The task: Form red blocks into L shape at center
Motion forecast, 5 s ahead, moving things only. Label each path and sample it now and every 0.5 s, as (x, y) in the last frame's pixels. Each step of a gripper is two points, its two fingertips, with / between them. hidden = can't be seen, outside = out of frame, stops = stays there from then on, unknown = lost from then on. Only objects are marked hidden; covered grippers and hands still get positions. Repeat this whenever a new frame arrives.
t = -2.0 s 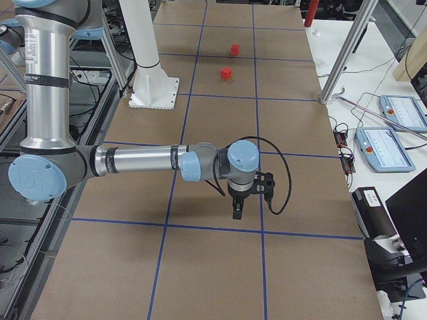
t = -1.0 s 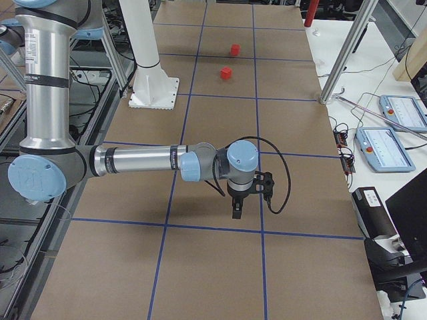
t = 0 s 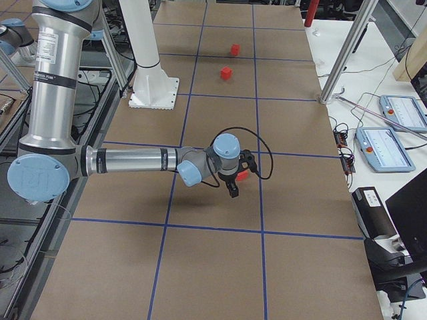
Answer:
red cube: (240, 173) (240, 173) (240, 173) (240, 172) (241, 166) (241, 151) (235, 111) (230, 91) (227, 91) (224, 93) (223, 94)
robot's right gripper: (225, 175)/(232, 193) (228, 165)/(238, 180) (238, 161)/(248, 175) (237, 163)/(247, 177) (239, 167)/(245, 176) (244, 146)/(248, 155) (240, 105)/(240, 113) (234, 86)/(232, 92) (229, 88)/(228, 94) (227, 90)/(226, 96) (226, 90)/(225, 96)

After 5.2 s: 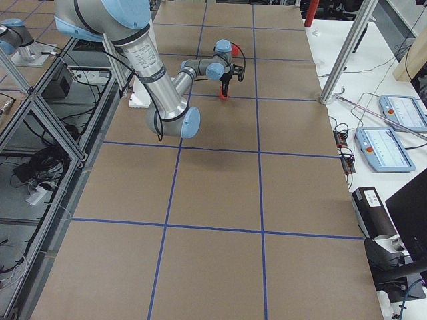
robot's left gripper: outside outside outside (235, 1)/(232, 4) (237, 27)/(232, 30) (237, 53)/(229, 59) (232, 61)/(224, 67) (229, 65)/(221, 71) (229, 68)/(221, 74) (229, 71)/(224, 75) (232, 65)/(228, 69)
robot's right gripper: (226, 90)/(225, 96) (226, 91)/(225, 97) (227, 86)/(226, 96) (231, 85)/(230, 97) (233, 104)/(232, 118) (233, 116)/(234, 130) (234, 119)/(234, 133) stops

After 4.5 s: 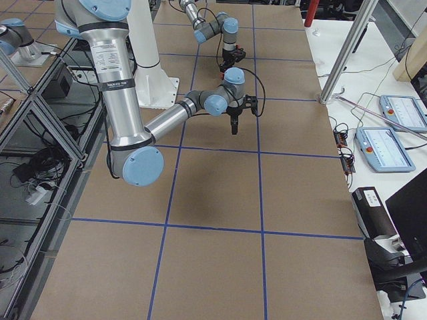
red cube: (226, 73) hidden hidden (242, 84) hidden hidden hidden hidden hidden hidden hidden
robot's left gripper: (229, 71)/(224, 75) (232, 66)/(227, 70) (239, 73)/(236, 78) (243, 83)/(241, 88) (236, 88)/(235, 94) (235, 89)/(234, 95) stops

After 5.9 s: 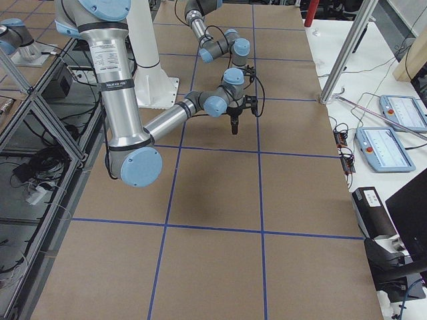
robot's left gripper: (233, 91)/(232, 97) (232, 91)/(231, 97) (232, 90)/(230, 97) (232, 86)/(230, 96) (236, 67)/(234, 75) (237, 42)/(233, 48) (237, 37)/(232, 44) (239, 42)/(235, 48) (239, 43)/(235, 49) (238, 45)/(235, 50) (236, 46)/(234, 50)

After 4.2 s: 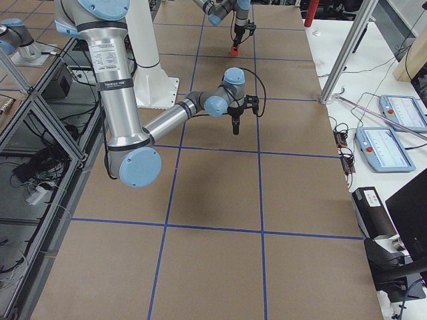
red cube: (235, 50) (234, 49) (234, 51) (235, 58) (236, 66) (236, 71) hidden hidden hidden hidden hidden
robot's left gripper: (238, 43)/(235, 50) (238, 46)/(235, 50) (236, 41)/(235, 45) (237, 39)/(241, 44) (229, 55)/(236, 58) (232, 72)/(240, 74) (230, 80)/(238, 82) stops

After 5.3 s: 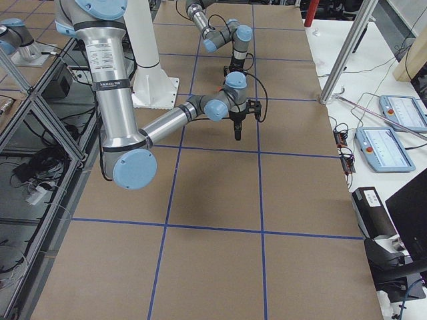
robot's left gripper: (228, 83)/(236, 85) (228, 83)/(236, 85) (227, 83)/(236, 85) (225, 81)/(238, 84) (226, 77)/(240, 80) (223, 55)/(235, 60) (231, 24)/(238, 30) outside/(241, 5) outside stops
robot's right gripper: (238, 125)/(238, 139) (238, 125)/(238, 139) (238, 125)/(238, 139) (238, 125)/(238, 139) (239, 125)/(239, 139) (246, 129)/(246, 144) (249, 149)/(250, 167) (248, 177)/(250, 199) (249, 183)/(250, 205) stops

